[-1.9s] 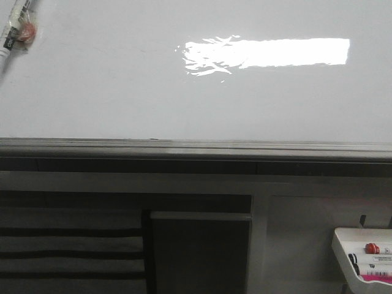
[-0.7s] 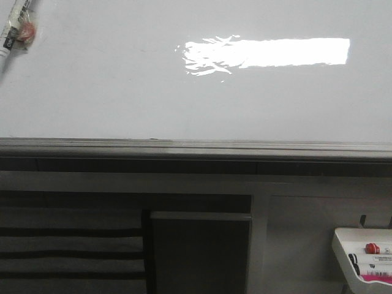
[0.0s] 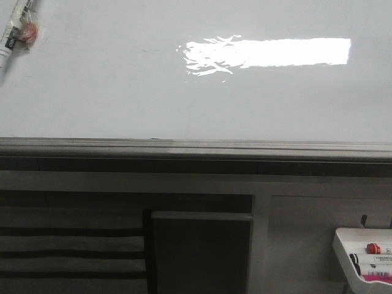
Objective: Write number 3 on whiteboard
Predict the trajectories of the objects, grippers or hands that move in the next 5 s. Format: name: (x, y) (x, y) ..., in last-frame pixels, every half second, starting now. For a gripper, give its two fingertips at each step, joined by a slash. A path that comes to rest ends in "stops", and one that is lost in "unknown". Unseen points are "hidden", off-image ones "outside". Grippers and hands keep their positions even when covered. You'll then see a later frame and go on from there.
marker with taped red magnet: (15, 29) (15, 29) (15, 29) (15, 29) (15, 29) (15, 29) (15, 28) (52, 27) (112, 7) (125, 2) (126, 1)
left gripper: outside outside outside outside (6, 26)/(0, 54) (21, 23)/(21, 53) (27, 24)/(21, 53) (41, 33)/(42, 55) (90, 35)/(95, 28) (100, 35)/(106, 21) (101, 34)/(107, 21)

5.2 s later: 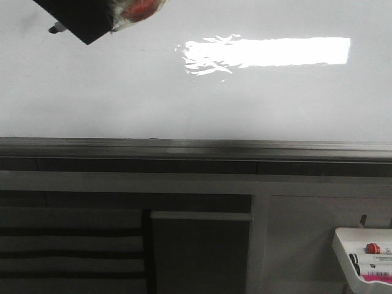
marker with taped red magnet: (127, 1) (127, 1) (129, 0) (130, 0) hidden hidden (237, 6) (234, 30) (224, 46) (203, 27) (211, 0)
left gripper: (102, 34)/(108, 20) (103, 33)/(109, 20) (106, 32)/(110, 18) (110, 31)/(113, 15) outside outside outside outside outside outside outside
right gripper: outside outside outside outside outside outside outside (241, 21)/(257, 22) (233, 34)/(251, 36) (215, 21)/(233, 24) outside

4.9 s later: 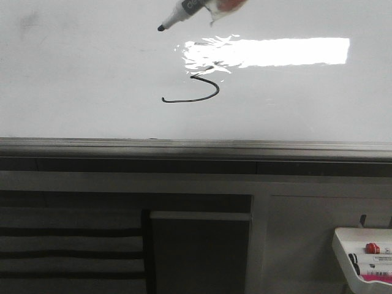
marker with taped red magnet: (211, 0) (211, 0) (212, 0) (216, 1) (216, 1) (145, 5) (47, 9) (20, 33) (23, 39) (20, 37) (19, 34)
left gripper: outside (132, 12)/(92, 0) (200, 36)/(178, 15) (206, 25)/(193, 12) (205, 24)/(192, 12) (141, 27)/(128, 14) (51, 30)/(39, 17) (27, 23)/(26, 54) (32, 30)/(29, 60) (31, 28)/(26, 57) (30, 24)/(37, 56)

